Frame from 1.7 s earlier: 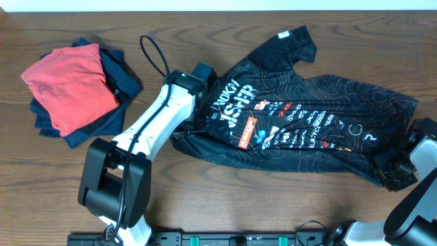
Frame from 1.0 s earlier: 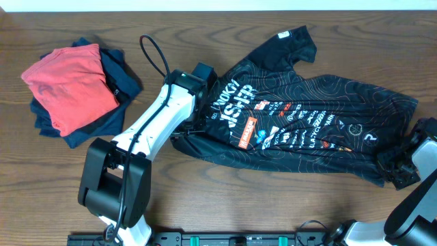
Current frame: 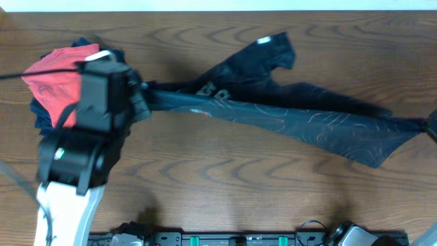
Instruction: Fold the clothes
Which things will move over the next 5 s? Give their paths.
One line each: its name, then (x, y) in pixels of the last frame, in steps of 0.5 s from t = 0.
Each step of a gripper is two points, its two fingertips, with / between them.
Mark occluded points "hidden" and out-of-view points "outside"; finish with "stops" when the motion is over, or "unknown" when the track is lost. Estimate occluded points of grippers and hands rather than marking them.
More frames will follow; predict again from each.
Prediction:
black printed cycling jersey: (290, 107) (274, 116) (273, 113) (278, 45) (291, 44) (306, 63) (321, 82) (321, 82) (322, 82) (320, 81) (308, 81)
robot's left gripper: (124, 90)/(125, 90) (119, 88)/(120, 88) (163, 62)/(163, 62) outside outside (149, 70)/(150, 70) (203, 101)/(211, 101) (229, 132)/(250, 132) (243, 136)/(264, 134) (255, 139)/(256, 139) (201, 109)/(202, 109)
robot's right gripper: (430, 129)/(430, 129) outside (410, 68)/(410, 68) outside outside outside (422, 130)/(422, 130) stops

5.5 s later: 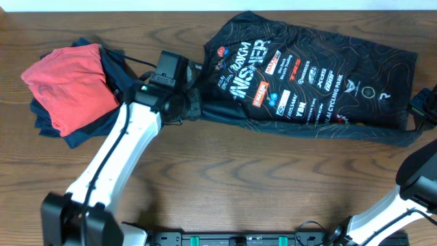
black printed cycling jersey: (305, 81) (292, 88) (286, 104) (282, 115) (283, 104) stops
robot's left gripper: (193, 106)/(193, 106) (181, 126)/(182, 126) (173, 162)/(174, 162) (176, 181)/(177, 181) (184, 130)/(184, 130) (191, 113)/(191, 113) (187, 114)/(189, 113) (179, 115)/(192, 111) (172, 133)/(186, 129) (173, 137)/(186, 134) (170, 139)/(185, 135)
robot's right gripper: (420, 132)/(420, 132) (414, 137)/(414, 137) (400, 155)/(400, 155) (411, 172)/(411, 172) (422, 132)/(422, 132) (404, 120)/(404, 120) (398, 118)/(398, 118) (387, 112)/(399, 126) (391, 138)/(403, 152) (386, 144)/(399, 160) (386, 148)/(392, 155)

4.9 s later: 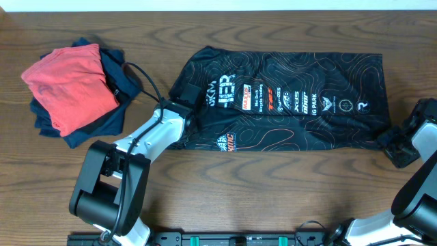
black printed cycling jersey: (281, 101) (281, 109) (281, 117) (281, 124) stops
robot's left gripper: (170, 139)/(185, 135) (170, 140)/(185, 136) (162, 149)/(178, 146) (149, 156)/(164, 152) (146, 153)/(160, 149) (165, 132)/(182, 129) stops
robot's right gripper: (383, 146)/(394, 160) (387, 153)/(387, 153) (397, 182)/(397, 182) (397, 182)/(397, 182) (397, 180)/(397, 180) (396, 172)/(398, 175) (404, 153)/(412, 170) (398, 157)/(402, 166) (394, 156)/(396, 162) stops

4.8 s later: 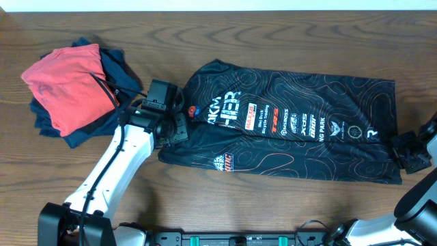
black printed cycling jersey: (281, 124) (281, 124) (281, 124) (282, 123) (284, 122) (284, 122) (282, 124) (272, 132) (269, 135) stops
robot's left gripper: (168, 133)/(185, 130) (168, 133)/(185, 130) (168, 133)/(185, 130) (168, 133)/(185, 130) (168, 132)/(185, 129) (173, 119)/(190, 117) (180, 132)/(196, 130) (165, 171)/(179, 166) (159, 144)/(181, 136) (167, 83)/(192, 77) (175, 85)/(198, 80)
robot's right gripper: (394, 154)/(397, 161) (392, 157)/(394, 162) (392, 158)/(392, 158) (396, 139)/(396, 139) (396, 133)/(398, 139) (381, 145)/(385, 150) (364, 149)/(367, 153) (364, 151)/(368, 154) stops

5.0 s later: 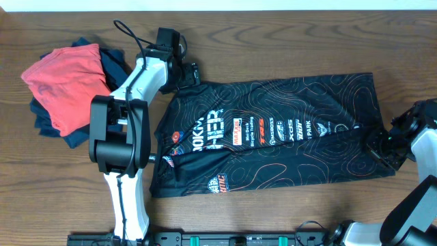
robot's left gripper: (175, 85)/(198, 80) (189, 89)/(196, 87) (192, 91)/(192, 91) stops
robot's right gripper: (364, 150)/(370, 155) (364, 150)/(369, 155) (364, 150)/(369, 155) (364, 102)/(382, 113) (374, 64)/(400, 74) (355, 70)/(383, 79) (356, 74)/(369, 78) (359, 73)/(375, 80) (361, 71)/(377, 80) (370, 77)/(370, 77) (372, 81)/(372, 81)

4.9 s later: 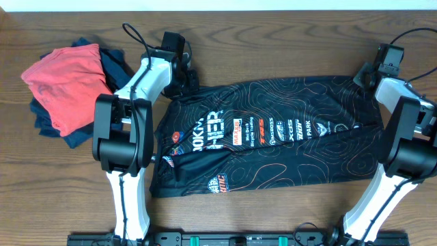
black printed cycling jersey: (269, 135) (268, 139) (264, 150) (260, 159) stops
robot's left gripper: (192, 92)/(192, 92) (184, 89)/(185, 88) (175, 114)/(175, 114) (171, 137)/(171, 137) (170, 160)/(171, 160) (176, 162)/(176, 162) (174, 167)/(179, 166) (164, 163)/(171, 163) (191, 130)/(198, 129) (213, 132)/(222, 132) (217, 138)/(228, 139)
robot's right gripper: (371, 79)/(371, 79) (385, 89)/(385, 89) (393, 110)/(393, 110) (391, 123)/(391, 123) (392, 130)/(392, 130) (399, 138)/(399, 138) (395, 142)/(400, 145) (387, 138)/(402, 146) (365, 151)/(375, 159) (365, 150)/(372, 154) (364, 149)/(373, 155)

